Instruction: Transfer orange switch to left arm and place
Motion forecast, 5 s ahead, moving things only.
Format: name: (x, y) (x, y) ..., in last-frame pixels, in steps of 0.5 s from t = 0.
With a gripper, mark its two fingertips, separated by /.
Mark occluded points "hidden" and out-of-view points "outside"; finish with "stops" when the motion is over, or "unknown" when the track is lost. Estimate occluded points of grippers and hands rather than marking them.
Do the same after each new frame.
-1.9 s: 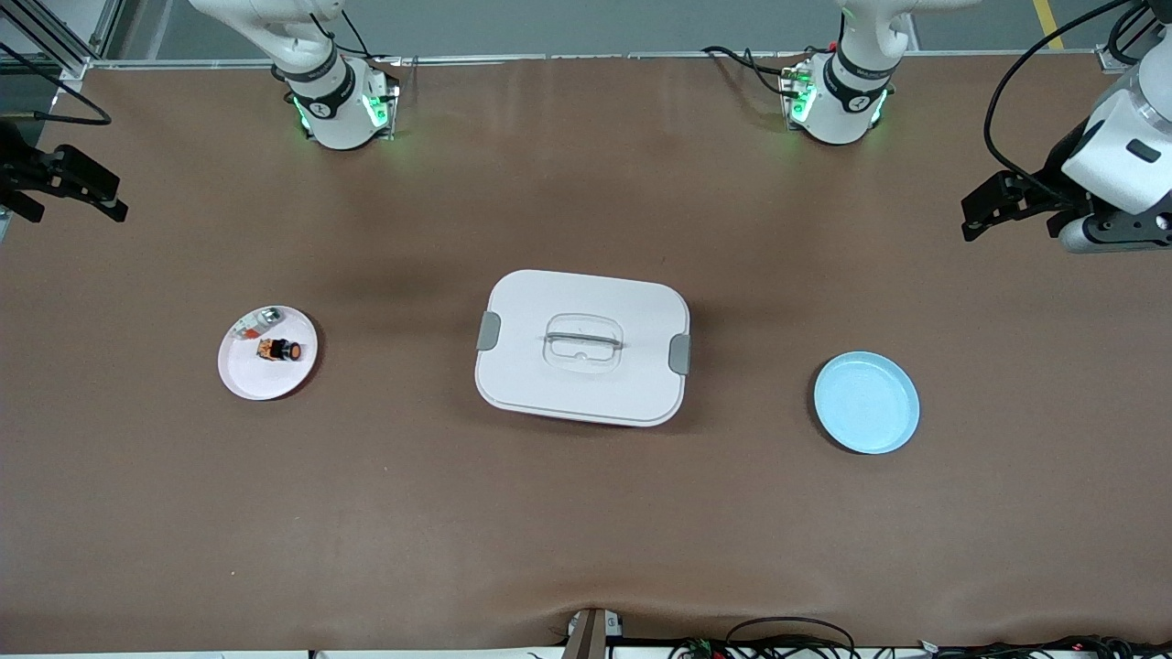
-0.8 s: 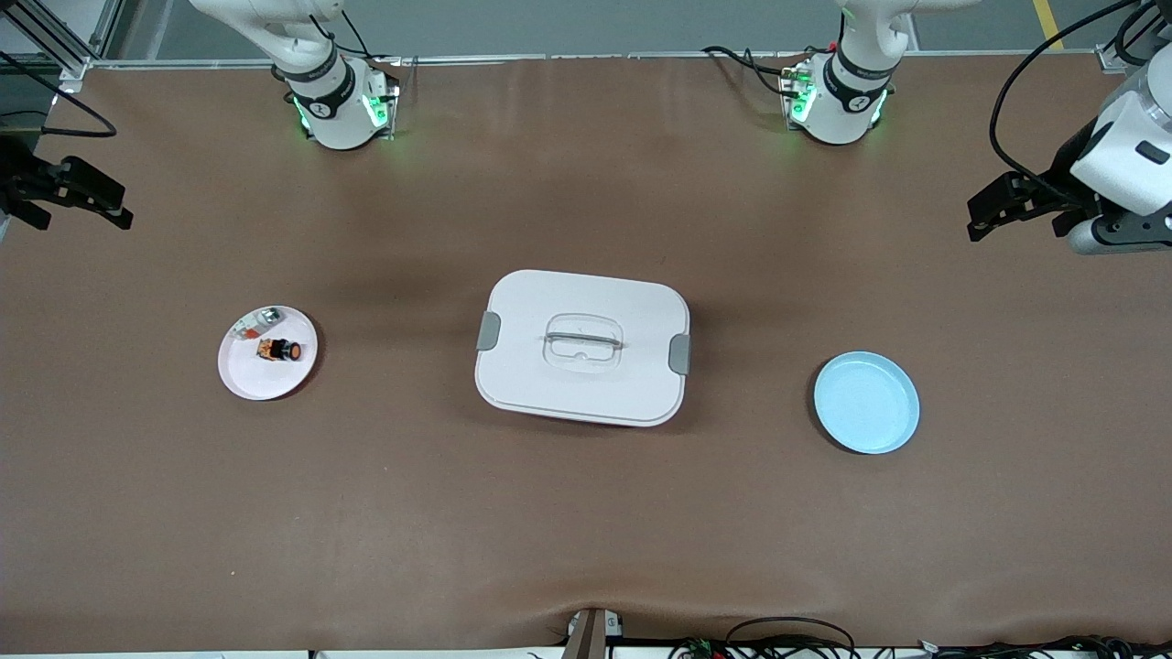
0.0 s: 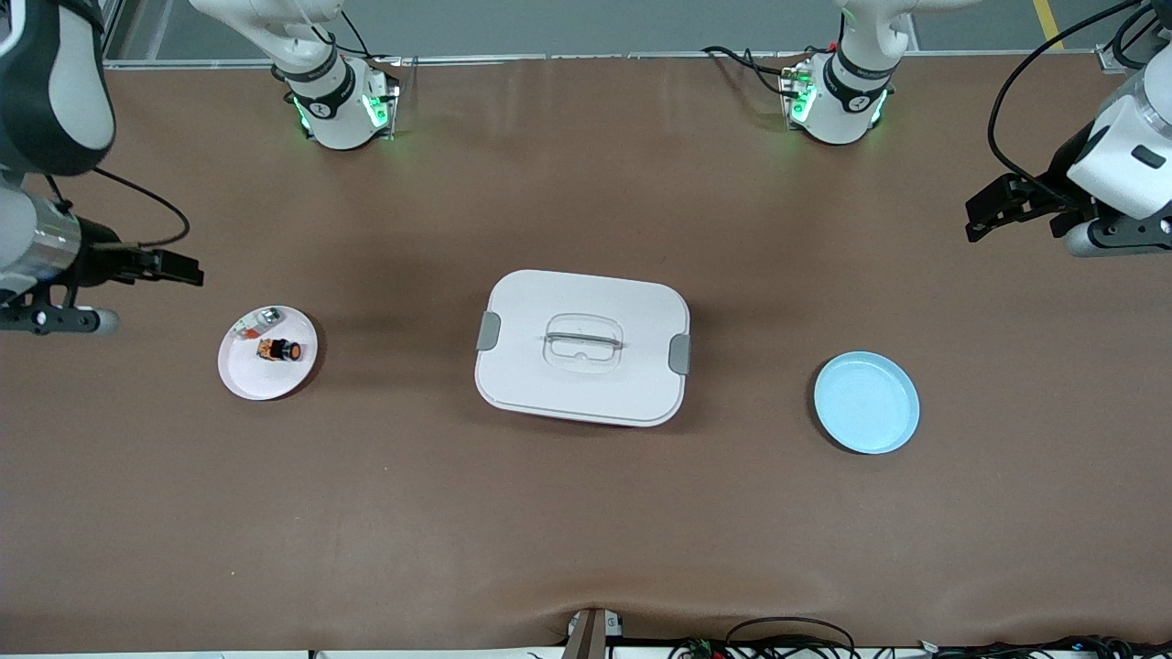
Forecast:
orange and black switch: (280, 350) (280, 350) (280, 350) (280, 350) (280, 350) (280, 350) (280, 350) (280, 350) (280, 350) (276, 343) (296, 316)
robot's right gripper: (135, 276)/(198, 278) (186, 323)/(241, 328) (225, 344)/(274, 348) (233, 347)/(280, 350) (241, 349)/(287, 351) (241, 351)/(286, 351) (250, 349)/(295, 349) (253, 350)/(297, 351) (261, 351)/(294, 351) (256, 347)/(290, 347) (263, 309)/(302, 314)

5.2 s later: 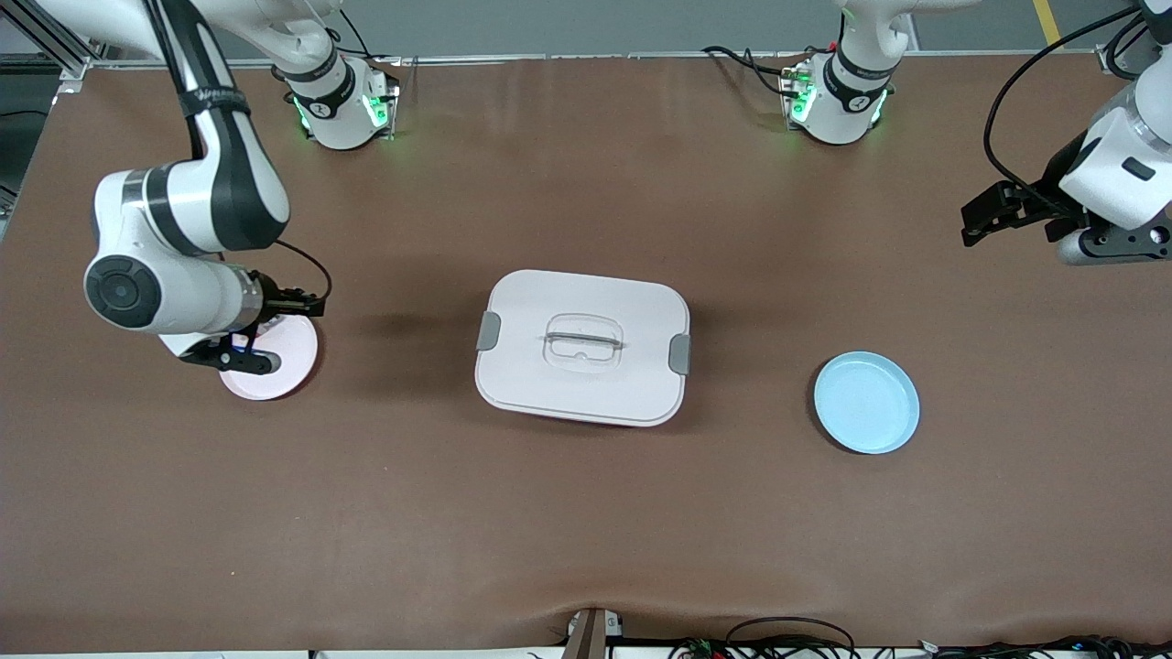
orange and black switch: (306, 304) (414, 268) (532, 233) (614, 235) (673, 238) (704, 240) (709, 243) (709, 244) (709, 247) (709, 250) (714, 259)
robot's left gripper: (967, 240)/(1044, 236) (967, 240)/(1043, 236) (947, 238)/(1021, 236) (882, 255)/(946, 260) (815, 260)/(866, 268) (750, 241)/(795, 253) (723, 241)/(760, 255) (705, 241)/(738, 255) (693, 246)/(716, 256) (693, 248)/(710, 255) (698, 255)/(715, 263)
robot's right gripper: (274, 297)/(315, 304) (386, 248)/(425, 269) (516, 213)/(547, 243) (612, 218)/(635, 253) (672, 227)/(689, 267) (708, 229)/(719, 271) (710, 234)/(721, 275) stops

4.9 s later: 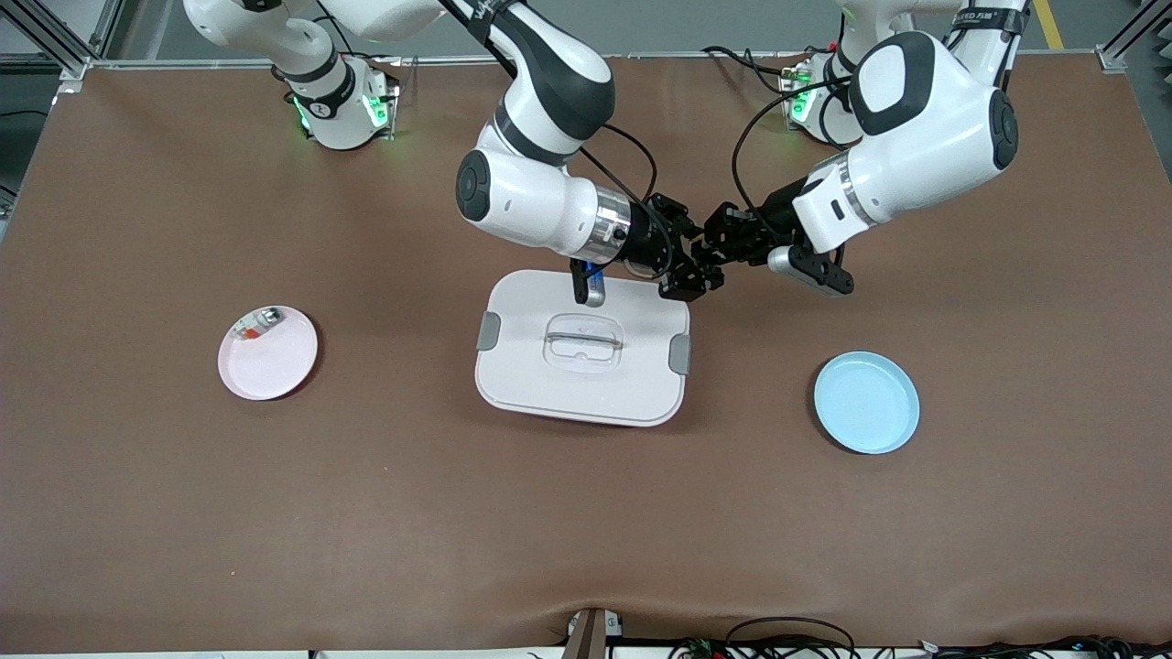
orange and black switch: (709, 253) (731, 278) (813, 312) (866, 331) (884, 359) (890, 383) (882, 394) (874, 395) stops
robot's left gripper: (693, 252)/(710, 260) (719, 267)/(735, 275) (800, 299)/(818, 308) (858, 319)/(875, 333) (885, 345)/(898, 363) (899, 372)/(908, 391) (889, 389)/(895, 407) (880, 392)/(883, 410) (879, 392)/(880, 410) (876, 388)/(876, 414) (878, 381)/(890, 428)
robot's right gripper: (709, 239)/(719, 282) (705, 233)/(718, 288) (672, 224)/(696, 275) (603, 229)/(638, 267) (462, 251)/(507, 276) (349, 285)/(406, 295) (231, 311)/(294, 311) (155, 299)/(219, 299) (87, 254)/(162, 255) (59, 254)/(133, 259) (61, 247)/(135, 251)

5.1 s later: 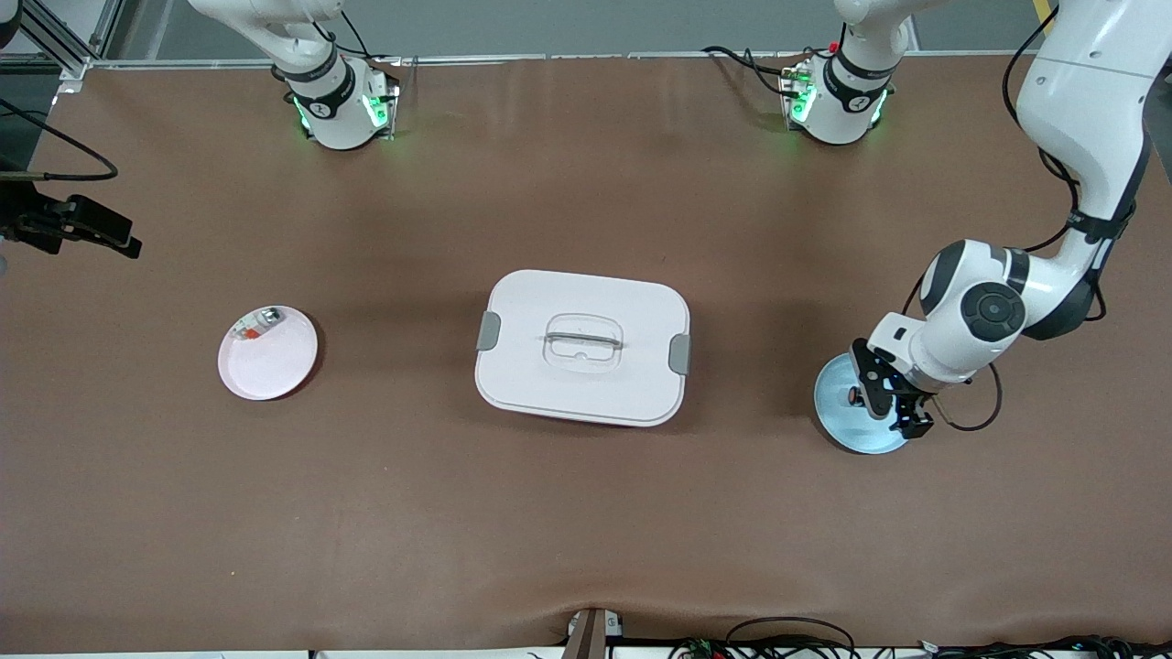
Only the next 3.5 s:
robot's left gripper: (878, 379)/(895, 427) (911, 369)/(948, 416) (908, 368)/(964, 402) (925, 373)/(993, 386) (934, 354)/(1006, 350) (967, 317)/(1047, 310) (987, 267)/(1068, 262) (983, 242)/(1065, 238)

